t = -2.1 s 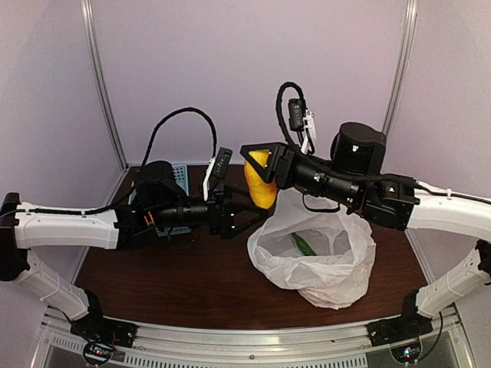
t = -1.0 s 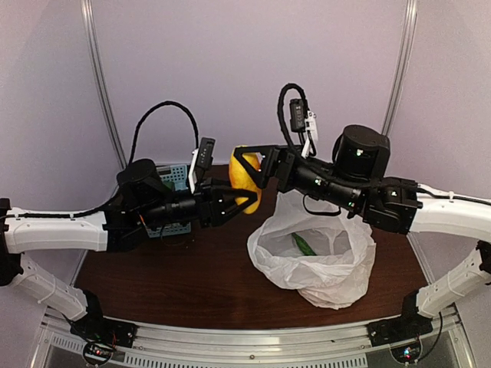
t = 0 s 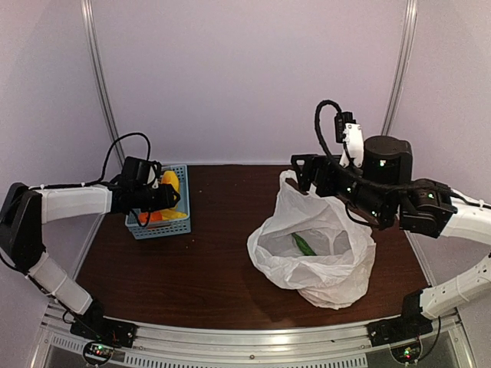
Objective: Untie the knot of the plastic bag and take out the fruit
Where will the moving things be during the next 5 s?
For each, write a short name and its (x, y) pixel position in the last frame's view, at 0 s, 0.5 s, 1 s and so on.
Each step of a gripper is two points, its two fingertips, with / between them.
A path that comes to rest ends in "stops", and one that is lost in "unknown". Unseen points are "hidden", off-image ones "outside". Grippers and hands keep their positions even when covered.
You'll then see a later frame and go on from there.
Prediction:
yellow-orange mango: (170, 189) (167, 197) (164, 205) (162, 212) stops
robot's left gripper: (166, 201)/(179, 198) (165, 199)/(183, 195) (164, 179)/(182, 175) (214, 224)/(231, 223) (241, 243)/(258, 241) (256, 252)/(264, 251) (261, 254)/(261, 254) (262, 254)/(262, 254) (262, 255)/(262, 255) (263, 251)/(263, 251) (265, 247)/(265, 247)
robot's right gripper: (292, 158)/(327, 159) (295, 163)/(330, 162) (296, 179)/(328, 173) (292, 236)/(316, 223) (295, 250)/(318, 235) (290, 265)/(312, 247) (296, 252)/(313, 241) (296, 248)/(309, 241) (297, 248)/(305, 244) (301, 251)/(306, 248) (297, 248)/(302, 245)

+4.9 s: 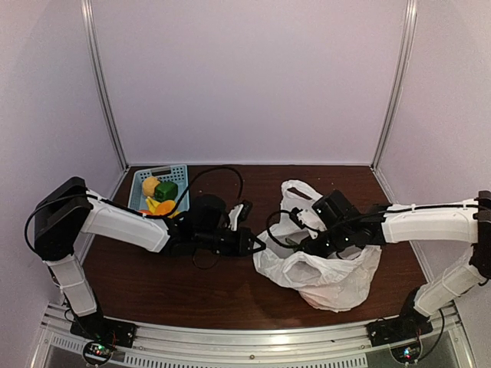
green cucumber: (311, 252) (306, 220) (294, 187) (275, 181) (264, 180) (263, 177) (263, 177) (192, 165) (178, 179) (177, 184) (178, 199)
robot's left gripper: (265, 247)/(265, 247) (257, 243)/(263, 244) (236, 204)/(254, 211) (257, 192)/(265, 203) (264, 196)/(268, 200) (266, 196)/(271, 199) (268, 195)/(271, 197) (194, 180)/(199, 179) (177, 191)/(183, 190) (176, 196)/(182, 194) (173, 199)/(184, 196)
robot's right gripper: (298, 254)/(302, 250) (289, 203)/(295, 201) (286, 162)/(292, 161) (261, 148)/(268, 148) (254, 152)/(260, 152) (253, 151)/(260, 151) (256, 152)/(272, 153) (297, 142)/(323, 147) (303, 154)/(330, 158) (307, 155)/(335, 159) (308, 158)/(336, 162)

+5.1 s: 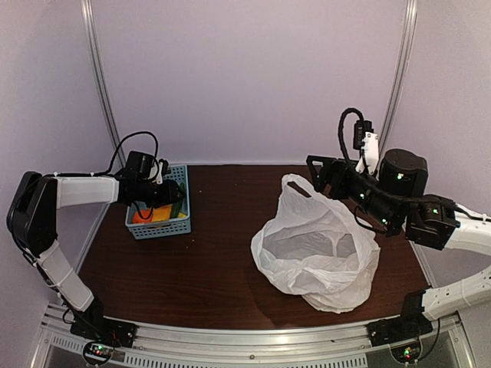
white plastic bag: (316, 249) (316, 249) (316, 249) (316, 249) (313, 248) (299, 245) (253, 235) (245, 235) (244, 238) stops
robot's left gripper: (173, 199)/(184, 196) (163, 178)/(178, 174) (202, 213)/(218, 211) (249, 210)/(265, 212) (247, 210)/(263, 213) (231, 207)/(249, 211) (190, 195)/(211, 195) (162, 199)/(188, 199) (186, 185)/(203, 187) (198, 192)/(198, 192) (197, 191)/(197, 191)
robot's right gripper: (308, 159)/(336, 162) (314, 170)/(343, 171) (295, 220)/(317, 214) (321, 220)/(353, 215) (346, 224)/(369, 220) (315, 212)/(315, 212) (259, 187)/(259, 187) (252, 194)/(252, 194) (255, 194)/(255, 194) (252, 198)/(265, 187) (298, 205)/(320, 202)

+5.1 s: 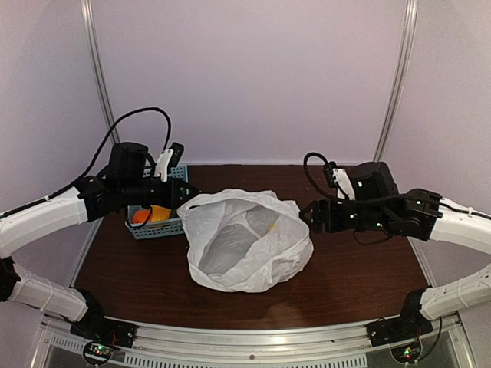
white plastic bag: (245, 240) (243, 239) (263, 226) (266, 215) (273, 221) stops
pale yellow pear: (278, 234) hidden (278, 228) (274, 224) (270, 234) (275, 245) (274, 246) (273, 246) hidden (268, 242) (265, 222)
orange-red bell pepper: hidden hidden (288, 245) hidden (288, 226) (288, 226) hidden hidden hidden hidden hidden
robot's left gripper: (197, 192)/(197, 192) (196, 189)/(196, 189) (203, 195)/(203, 195) (218, 208)/(218, 208) (227, 220)/(227, 220) (228, 222)/(228, 222) (227, 220)/(227, 220) (224, 220)/(224, 220) (221, 218)/(221, 218) (220, 218)/(220, 218) (211, 217)/(226, 220)
robot's right gripper: (299, 215)/(322, 212) (297, 238)/(297, 238) (311, 162)/(311, 162) (296, 143)/(296, 143) (297, 175)/(311, 170) (288, 169)/(311, 162) (265, 226)/(284, 220) (264, 233)/(283, 230) (261, 243)/(283, 240) (262, 245)/(278, 243) (268, 228)/(284, 225)

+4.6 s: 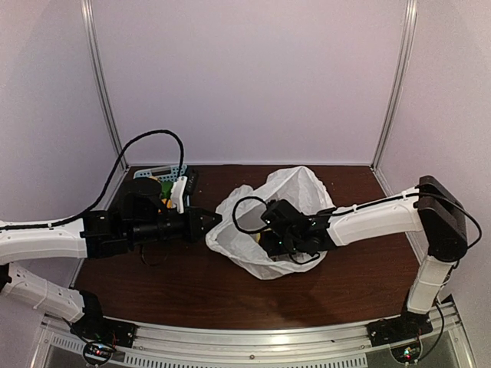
pale yellow pear: (268, 242) (264, 213) (261, 184) (246, 185) (242, 187) (225, 181) (171, 169) (171, 191) (176, 199) stops
robot's left gripper: (220, 217)/(220, 217) (204, 209)/(226, 214) (219, 171)/(237, 182) (237, 177)/(248, 186) (238, 178)/(246, 183) (224, 171)/(232, 173) (157, 168)/(170, 164) (163, 188)/(177, 184) (167, 194)/(181, 191) (164, 194)/(183, 190) (155, 175)/(174, 171)
robot's right gripper: (262, 243)/(277, 241) (274, 220)/(289, 217) (260, 186)/(272, 182) (245, 192)/(254, 185) (243, 193)/(253, 185) (249, 192)/(268, 178) (267, 185)/(289, 173) (271, 187)/(294, 176) (276, 186)/(299, 176) (277, 186)/(300, 176) (277, 198)/(302, 188)

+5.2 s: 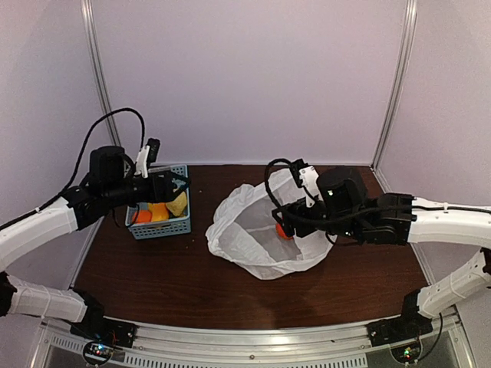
white plastic bag: (272, 224) (272, 224) (273, 222) (272, 222) (269, 220) (269, 218) (260, 215) (260, 216) (271, 219) (282, 223) (288, 224)
orange-red bell pepper: (288, 227) hidden (288, 227) hidden hidden hidden hidden hidden (277, 211) (276, 213) (273, 213)
robot's left gripper: (173, 183)/(190, 182) (199, 223)/(213, 221) (219, 236)/(225, 235) (224, 233)/(224, 233) (218, 225)/(218, 225) (220, 229)/(220, 229) (221, 231)/(221, 231) (223, 234)/(223, 234) (226, 238)/(226, 238) (228, 240)/(228, 240) (232, 228)/(232, 228)
robot's right gripper: (273, 213)/(297, 204) (263, 227)/(284, 219) (269, 245)/(286, 238) (262, 239)/(277, 234) (268, 230)/(284, 226) (270, 220)/(298, 216) (264, 206)/(291, 206) (266, 203)/(283, 204) (272, 204)/(284, 202) (273, 214)/(283, 211) (272, 211)/(280, 207)

